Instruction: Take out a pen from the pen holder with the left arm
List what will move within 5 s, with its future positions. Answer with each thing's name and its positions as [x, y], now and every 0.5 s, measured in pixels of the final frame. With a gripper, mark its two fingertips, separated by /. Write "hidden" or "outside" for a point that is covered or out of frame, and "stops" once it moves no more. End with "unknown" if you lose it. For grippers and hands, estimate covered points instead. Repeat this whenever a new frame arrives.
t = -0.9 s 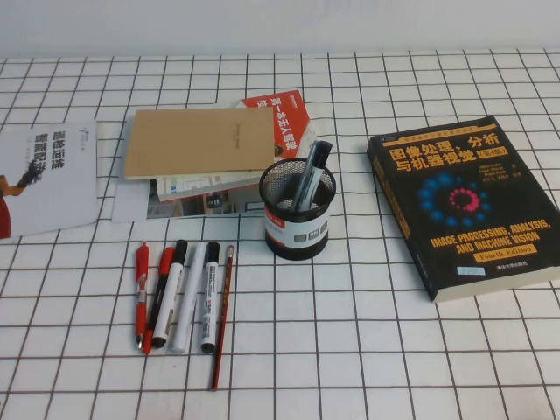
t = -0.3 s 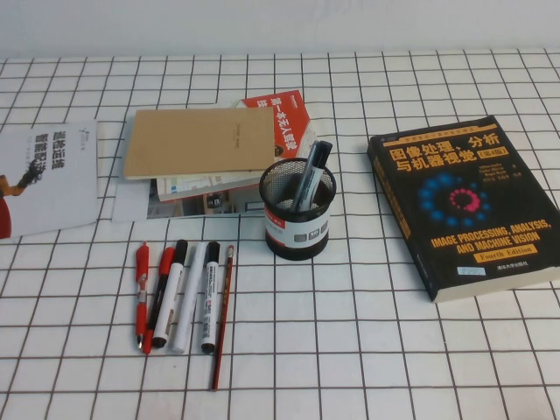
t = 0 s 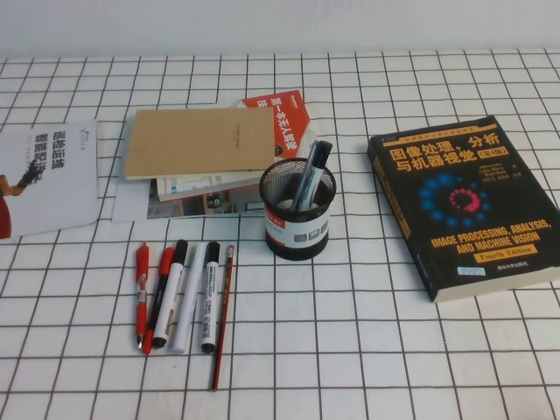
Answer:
white marker with black cap: [309, 186] [309, 186] [309, 186] [309, 186] [309, 186] [309, 186] [309, 186] [306, 186] [303, 186] [300, 165] [268, 112]
black robot gripper: outside outside outside outside [136, 243]/[128, 184] [245, 170]/[249, 143] [333, 179]/[343, 154] [329, 173]/[335, 155] [325, 168]/[328, 156] [320, 144]/[322, 132] [288, 87]/[285, 74]

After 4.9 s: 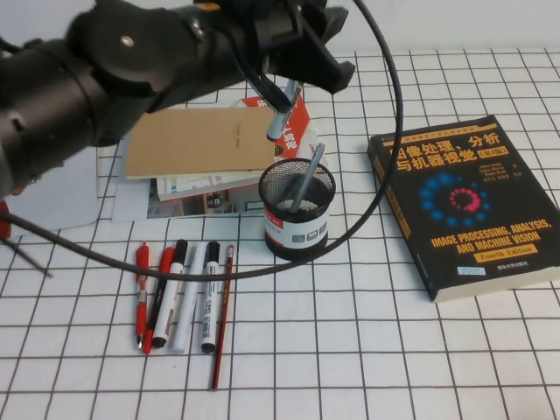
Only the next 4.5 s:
white marker with black cap: [291, 90] [173, 199] [156, 265] [166, 298] [177, 300] stops
black robot gripper: [307, 67]/[307, 53] [210, 166]/[197, 156] [187, 215]/[172, 209] [190, 247]/[174, 244] [196, 251]/[180, 249] [198, 256]/[172, 253] [157, 181]/[128, 179] outside outside outside

